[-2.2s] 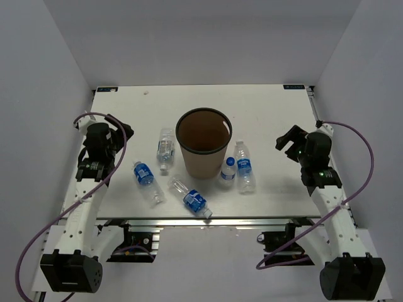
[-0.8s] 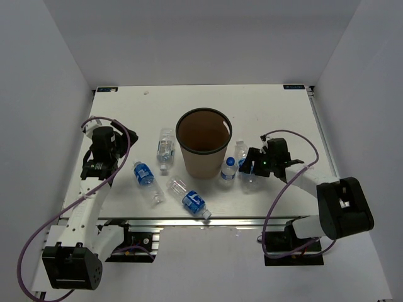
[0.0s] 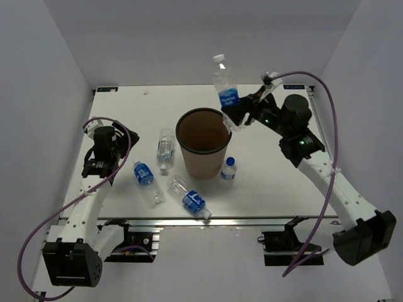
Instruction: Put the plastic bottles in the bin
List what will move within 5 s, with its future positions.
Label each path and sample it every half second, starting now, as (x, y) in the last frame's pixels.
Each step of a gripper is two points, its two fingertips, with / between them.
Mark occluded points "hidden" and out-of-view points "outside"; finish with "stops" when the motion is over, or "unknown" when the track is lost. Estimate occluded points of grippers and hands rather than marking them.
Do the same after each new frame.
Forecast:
blue-label bottle with white cap: (228, 93) (198, 131) (203, 152) (202, 153) (202, 153) (202, 153) (202, 153) (198, 152) stops
small bottle with blue cap: (228, 172) (228, 172) (228, 172) (228, 172) (229, 170) (233, 158) (230, 108) (216, 133) (207, 150) stops
blue-label bottle with white cap: (149, 183) (149, 183) (149, 183) (149, 183) (149, 183) (149, 183) (149, 183) (149, 183) (150, 184) (146, 168) (143, 122)
robot's left gripper: (121, 149)/(135, 134) (122, 153)/(136, 137) (122, 153)/(135, 138) (124, 156)/(137, 141) (124, 155)/(137, 140) (124, 156)/(137, 141) (125, 167)/(137, 150) (128, 180)/(140, 164) (135, 183)/(147, 167) (132, 168)/(139, 159) (120, 99)/(126, 90)
robot's right gripper: (222, 107)/(232, 101) (195, 124)/(208, 111) (228, 152)/(245, 142) (225, 164)/(241, 155) (223, 163)/(235, 156) (238, 148)/(246, 145) (227, 99)/(235, 93) (221, 107)/(242, 96) (255, 122)/(276, 124) (258, 135)/(278, 138) (260, 140)/(280, 141)

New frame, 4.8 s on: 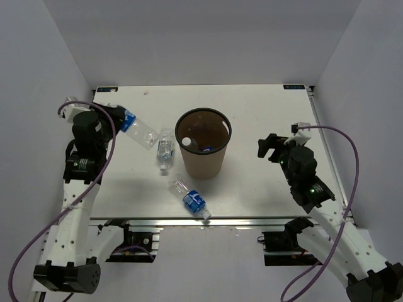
blue-label bottle with white cap: (135, 128) (166, 124) (201, 129) (205, 131) (202, 134) (200, 134) stops
blue-label bottle with white cap: (190, 196) (190, 196) (190, 196) (190, 196) (190, 196) (183, 195) (175, 195) (177, 175) (200, 94) (198, 106) (211, 125)
robot's left gripper: (116, 118)/(123, 109) (169, 86)/(179, 80) (180, 95)/(199, 91) (158, 97)/(179, 89) (122, 147)/(138, 133) (121, 150)/(137, 135) (121, 150)/(137, 136) (120, 151)/(136, 136) (120, 151)/(136, 136) (121, 151)/(137, 137) (128, 149)/(145, 137)
robot's right gripper: (260, 140)/(281, 141) (258, 141)/(278, 141) (255, 145)/(275, 143) (233, 172)/(246, 161) (206, 211)/(215, 193) (185, 209)/(195, 192) (180, 203)/(185, 194) (179, 198)/(184, 186) (201, 112)/(211, 105) (200, 122)/(213, 114) (200, 124)/(217, 113)

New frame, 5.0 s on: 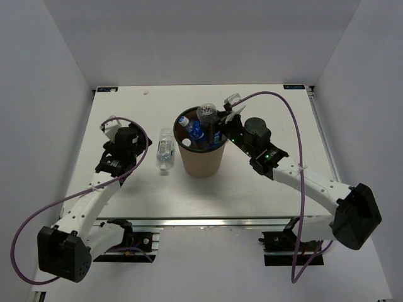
blue-label bottle with white cap: (211, 125) (214, 127) (207, 133) (201, 136) stops
clear bottle with pale label: (166, 150) (166, 150) (165, 150) (160, 138) (156, 83) (190, 85) (210, 111) (213, 124) stops
robot's left gripper: (128, 149)/(145, 137) (147, 145)/(165, 138) (160, 138)/(176, 133) (156, 134)/(169, 131) (130, 58)/(146, 53) (190, 61)/(206, 62) (204, 93)/(220, 95) (190, 91)/(212, 91) (142, 81)/(163, 70) (129, 130)/(145, 118) (129, 136)/(146, 124)
robot's right gripper: (200, 124)/(217, 113) (224, 115)/(246, 104) (240, 125)/(262, 117) (241, 125)/(263, 117) (241, 126)/(264, 118) (246, 127)/(269, 119) (245, 128)/(268, 121) (245, 128)/(268, 123) (258, 97)/(278, 98) (223, 103)/(237, 101) (205, 120)/(217, 118)

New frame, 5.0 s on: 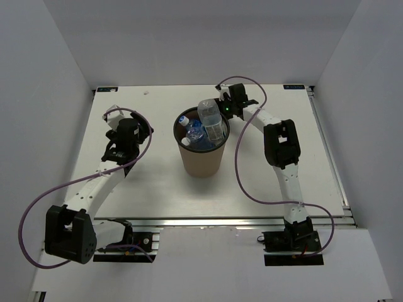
small bottle with red cap: hidden hidden hidden hidden hidden hidden (226, 129) (237, 115) (235, 103) (216, 116) (213, 129)
robot's left gripper: (129, 136)/(146, 124) (129, 137)/(146, 125) (129, 139)/(145, 126) (128, 140)/(144, 127) (128, 143)/(144, 130) (126, 145)/(142, 132) stops
robot's right gripper: (205, 120)/(217, 118) (209, 121)/(210, 121) (221, 123)/(221, 123) (231, 112)/(235, 111) (209, 110)/(222, 108) (207, 121)/(222, 118) (216, 125)/(228, 123) (230, 101)/(244, 99) (221, 83)/(236, 73) (198, 102)/(210, 89) (200, 124)/(211, 111)

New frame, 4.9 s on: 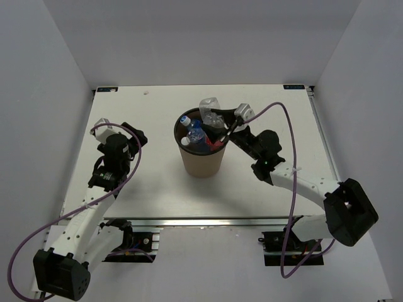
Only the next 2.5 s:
blue-label bottle with white cap: (195, 152) (200, 140) hidden hidden hidden hidden
blue-label bottle with white cap: (200, 133) (210, 128) (208, 125) stops
blue-label bottle with white cap: (199, 140) (206, 133) stops
clear bottle with pale label: (213, 121) (224, 123) (221, 121) stops
small bottle with red cap: (214, 129) (208, 131) (203, 130) stops
robot's right gripper: (199, 122)/(210, 109) (194, 128)/(206, 115) (189, 127)/(201, 115) (186, 116)/(204, 99) (234, 98)/(257, 94) (256, 152)/(275, 157)

